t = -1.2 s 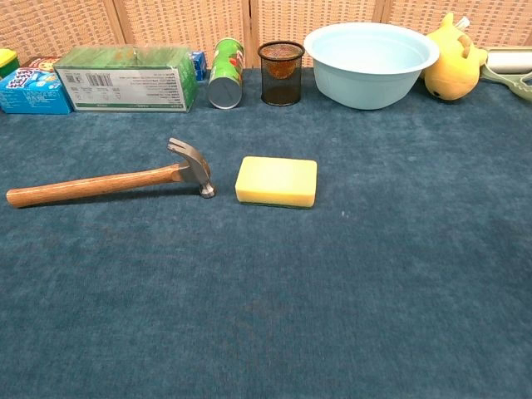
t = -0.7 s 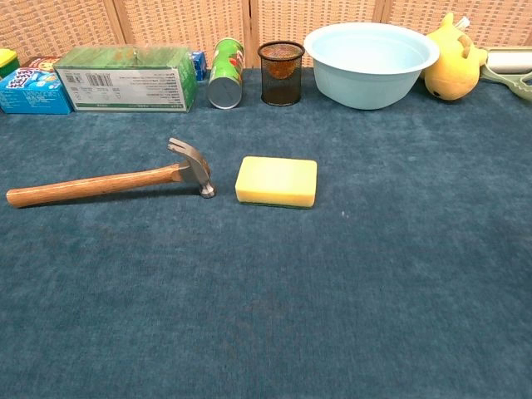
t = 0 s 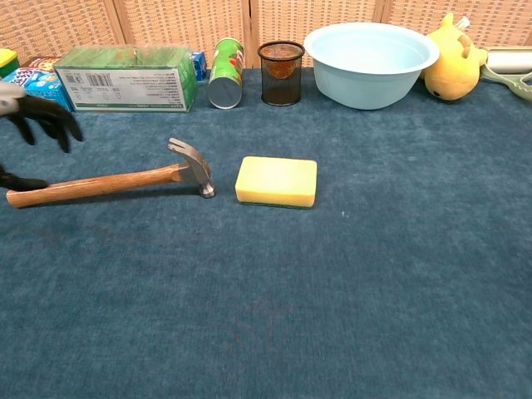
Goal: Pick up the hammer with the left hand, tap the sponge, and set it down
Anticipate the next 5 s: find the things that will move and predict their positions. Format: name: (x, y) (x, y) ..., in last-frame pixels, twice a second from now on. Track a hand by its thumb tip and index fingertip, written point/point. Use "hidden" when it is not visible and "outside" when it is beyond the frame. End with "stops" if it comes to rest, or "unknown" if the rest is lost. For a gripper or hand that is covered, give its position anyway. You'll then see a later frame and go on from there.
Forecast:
claw hammer with wooden handle: (121, 180) (121, 180) (121, 180) (121, 180) (119, 179) (120, 171) (114, 144) (121, 121) (179, 121) (200, 132) (183, 117)
five-fingered robot hand: (47, 184)/(81, 140) (130, 188)/(155, 160) (147, 186)/(169, 164) (152, 186)/(173, 165) (153, 184)/(172, 175) (155, 177)/(173, 181) (146, 152)/(167, 163) (154, 129)/(176, 140) (210, 132)/(227, 139) (229, 144)/(244, 151) (214, 127)/(231, 135)

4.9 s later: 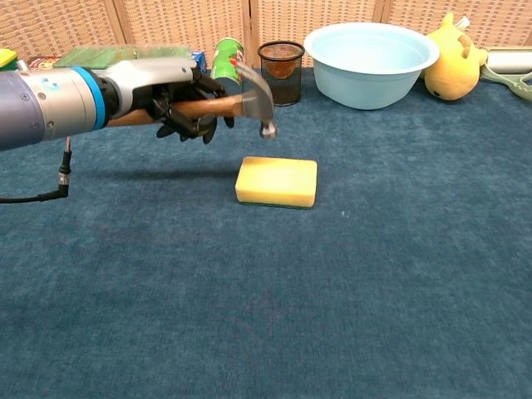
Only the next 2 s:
claw hammer with wooden handle: (182, 110) (188, 147) (174, 98) (109, 140) (114, 209)
five-fingered robot hand: (214, 119)/(231, 126) (215, 160)/(229, 170) (207, 103)/(228, 107) (141, 138)/(162, 128) (132, 183)/(160, 109)

